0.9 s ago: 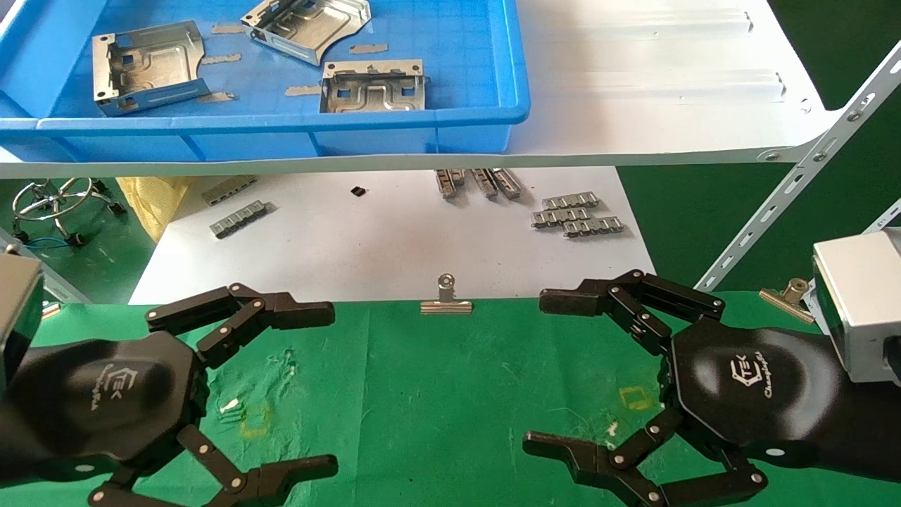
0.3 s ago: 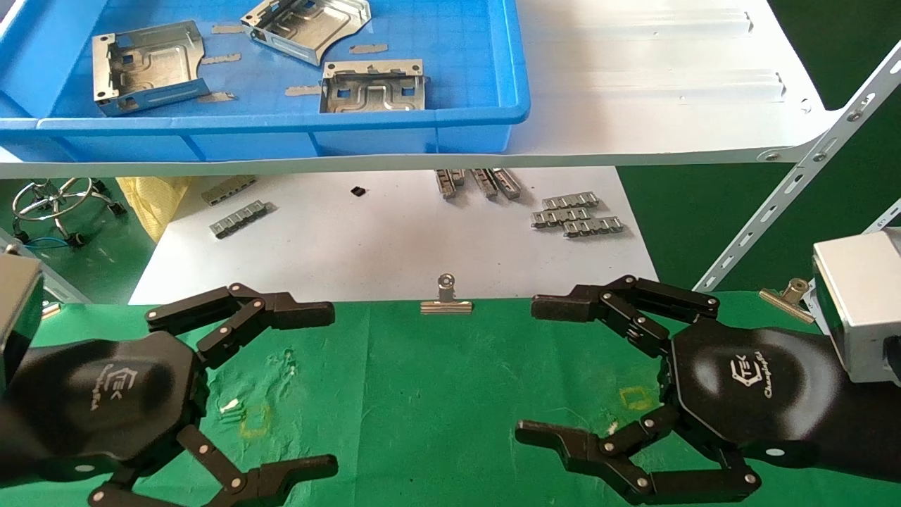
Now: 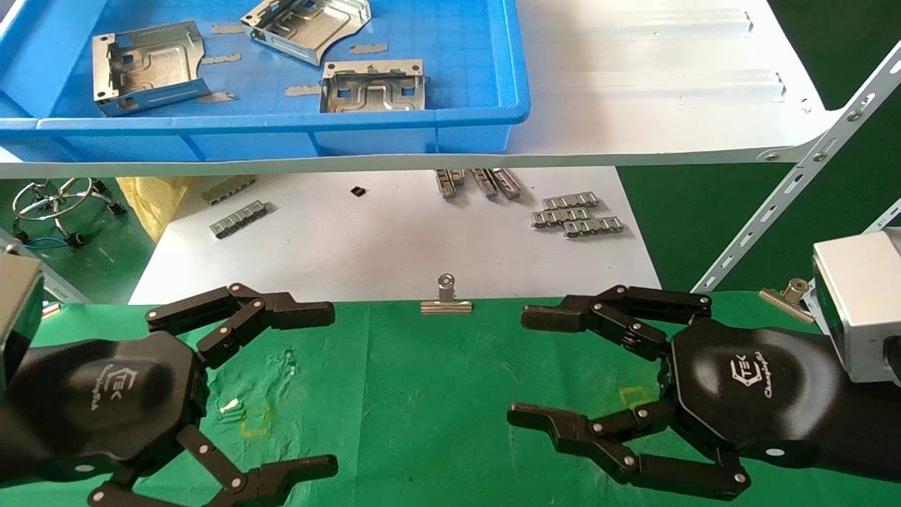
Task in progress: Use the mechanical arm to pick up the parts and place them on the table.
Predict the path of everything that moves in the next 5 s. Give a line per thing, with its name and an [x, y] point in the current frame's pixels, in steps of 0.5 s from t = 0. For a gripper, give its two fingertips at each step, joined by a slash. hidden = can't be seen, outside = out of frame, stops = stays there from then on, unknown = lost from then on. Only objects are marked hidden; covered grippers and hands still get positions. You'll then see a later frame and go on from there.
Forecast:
stamped metal bracket: [307, 23] [307, 23] [307, 23] [307, 23] [307, 23] [307, 23] [308, 23] [313, 0] [371, 118] [309, 307] [283, 354]
robot's left gripper: [318, 459]/[317, 333] [318, 457]/[317, 331] [332, 263]/[312, 166] [326, 4]/outside [310, 12]/outside [299, 13]/outside [291, 5]/outside outside [340, 56]/[335, 44] [295, 278]/[293, 267] [269, 355]/[269, 346]
robot's right gripper: [517, 420]/[526, 316] [508, 387]/[513, 341] [507, 368]/[508, 357] [507, 366]/[508, 359] [507, 370]/[509, 355] [509, 394]/[515, 335] [521, 428]/[530, 312] [529, 443]/[538, 303] stops

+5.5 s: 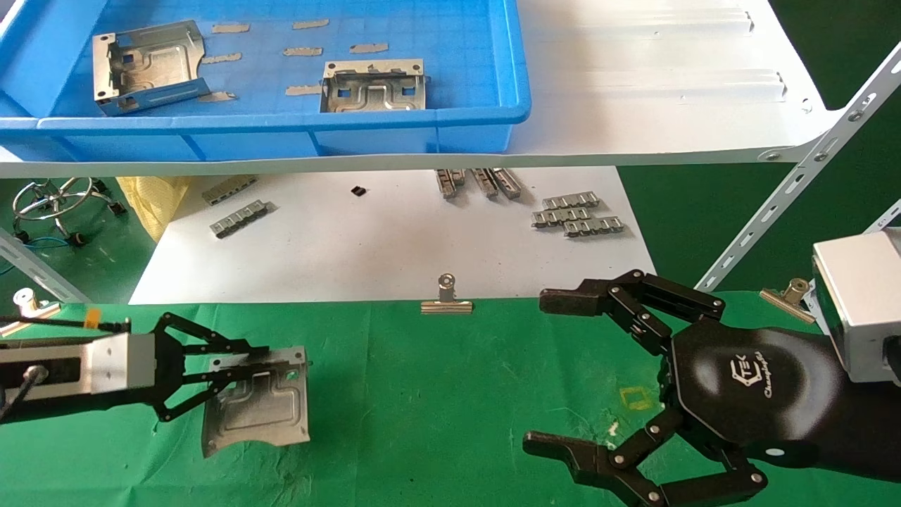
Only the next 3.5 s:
stamped metal bracket: [258, 401] [259, 412] [260, 423] stops
robot's left gripper: [262, 368]/[261, 360] [261, 391]/[262, 380] [259, 366]/[254, 337] [249, 343]/[229, 298] [262, 342]/[240, 283] [279, 343]/[260, 274] [296, 368]/[283, 282] [314, 438]/[311, 321]

